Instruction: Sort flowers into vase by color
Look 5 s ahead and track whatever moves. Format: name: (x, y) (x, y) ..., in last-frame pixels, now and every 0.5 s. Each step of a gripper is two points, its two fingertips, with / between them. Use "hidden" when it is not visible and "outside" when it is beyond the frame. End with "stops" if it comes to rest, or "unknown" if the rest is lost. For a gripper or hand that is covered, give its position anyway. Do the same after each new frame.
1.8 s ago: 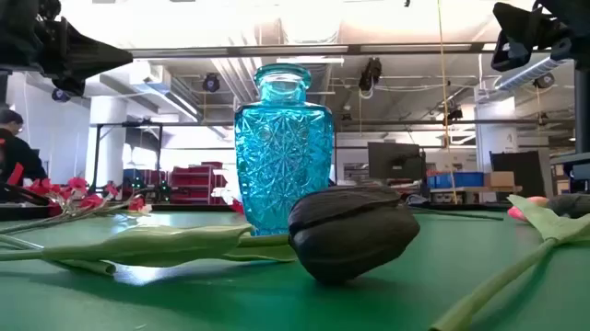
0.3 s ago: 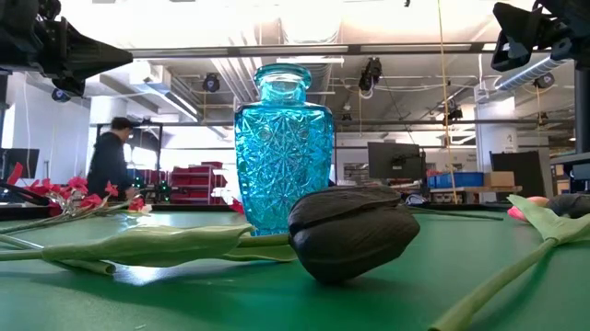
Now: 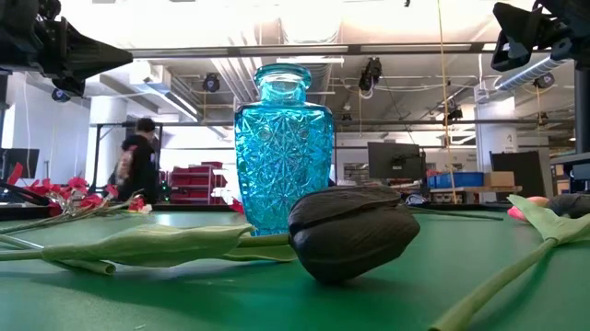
robot's left gripper: (130, 56)/(130, 56) (130, 56)/(130, 56) (130, 55)/(130, 55) (130, 55)/(130, 55) (130, 56)/(130, 56) (130, 56)/(130, 56) (130, 55)/(130, 55) (130, 56)/(130, 56) (129, 38)/(129, 38) (146, 46)/(146, 46) (169, 35)/(169, 35)
robot's right gripper: outside/(496, 18) outside/(496, 18) outside/(496, 18) outside/(496, 18) outside/(496, 18) (530, 0)/(496, 18) (524, 11)/(498, 10) (522, 14)/(499, 7) (470, 14)/(462, 32) (468, 22)/(459, 42) (469, 12)/(460, 34)

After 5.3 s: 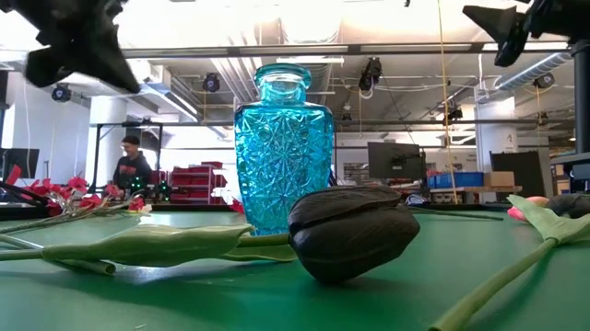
red flower bunch with green stems: (74, 204) (74, 204) (74, 204) (74, 204) (74, 204) (77, 204) (103, 201) (141, 189) (173, 146) (157, 194) (143, 202)
robot's left gripper: (138, 92)/(138, 92) (105, 141)/(114, 138) (56, 171)/(90, 170) (54, 199)/(90, 198) (55, 217)/(90, 217) (60, 225)/(86, 225) (82, 223)/(84, 223) (114, 202)/(114, 202) (166, 125)/(166, 125) (105, 180)/(105, 180) (73, 210)/(85, 211)
robot's right gripper: outside/(456, 12) (442, 11)/(436, 28) (436, 24)/(431, 42) stops

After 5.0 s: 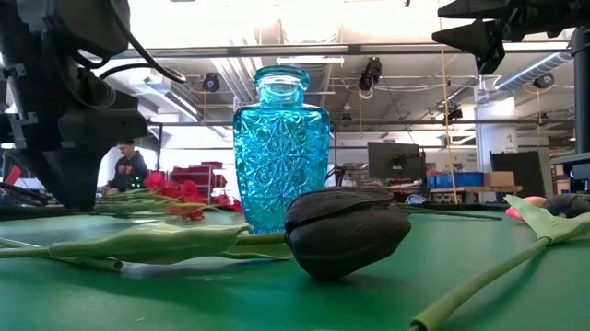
red flower bunch with green stems: (143, 202) (143, 206) (143, 206) (143, 206) (144, 206) (149, 207) (164, 184) (182, 128) (200, 18) (249, 8) (267, 14)
robot's left gripper: (73, 210)/(85, 211) (89, 205)/(116, 209) (95, 213)/(119, 217) (94, 207)/(116, 213) (94, 215)/(118, 221) (103, 227)/(122, 229) (116, 223)/(117, 223) (169, 138)/(169, 138) outside outside (271, 27)/(271, 27)

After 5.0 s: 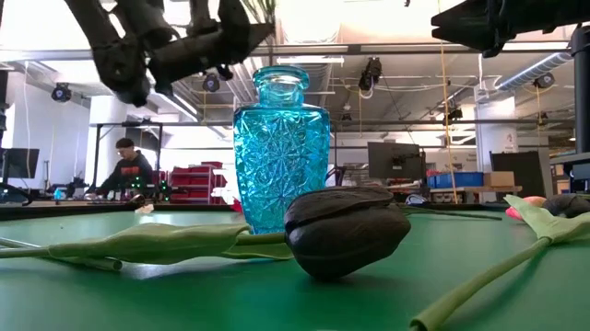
red flower bunch with green stems: (267, 14) (277, 20) (274, 33) (272, 44) (267, 61) (262, 74) (259, 81) stops
robot's left gripper: (271, 27)/(271, 27) (283, 37)/(283, 37) (282, 53)/(282, 53) (284, 65)/(284, 64) (279, 83)/(283, 75) (269, 105)/(277, 92) (247, 120)/(253, 104) (218, 129)/(219, 106) (212, 161)/(213, 141) (225, 165)/(227, 145) (204, 196)/(204, 171)
robot's right gripper: (429, 26)/(429, 35) (429, 29)/(429, 38) (429, 29)/(429, 39) (429, 29)/(429, 39) (429, 28)/(429, 39) (429, 28)/(429, 39) (425, 23)/(427, 36) (401, 58)/(407, 67) (390, 85)/(399, 91) (387, 107)/(396, 112) (418, 134)/(429, 145)

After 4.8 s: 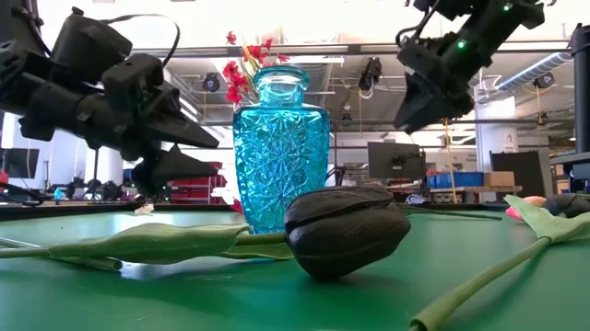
pink flower with green stem: (537, 209) (537, 209) (537, 209) (537, 209) (537, 209) (534, 207) (513, 183) (459, 93) (393, 32) (325, 28) (318, 23)
robot's left gripper: (217, 172)/(217, 147) (170, 214)/(167, 201) (177, 171)/(175, 156) (178, 171)/(177, 157) (178, 171)/(177, 158) (180, 170)/(180, 158) (180, 170)/(181, 158) (185, 164)/(186, 151) (189, 158)/(190, 144) (192, 149)/(194, 135) (191, 151)/(194, 138)
robot's right gripper: (396, 126)/(406, 132) (494, 116)/(517, 136) outside outside outside outside outside (511, 120)/(512, 120) outside outside (319, 17)/(320, 17)

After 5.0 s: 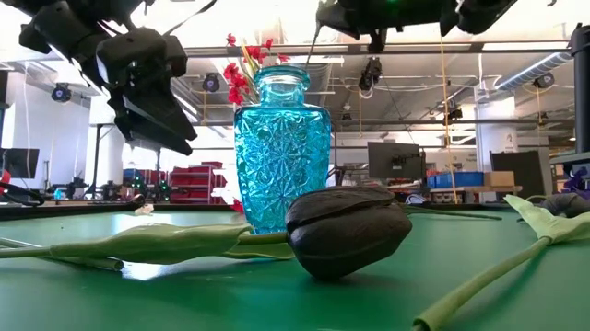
pink flower with green stem: (318, 23) (316, 26) (314, 27) (313, 29) (311, 31) (310, 33) (310, 33) (309, 34) (305, 29) (288, 40) (278, 49)
robot's right gripper: (319, 17)/(320, 17) (316, 23)/(316, 23) (316, 24)/(316, 25) (310, 37)/(310, 38) (309, 40)/(309, 40) (307, 41)/(310, 44) (304, 51)/(312, 58) (302, 43)/(307, 48) (300, 40)/(301, 41) (282, 58)/(283, 59) (283, 68)/(284, 69)

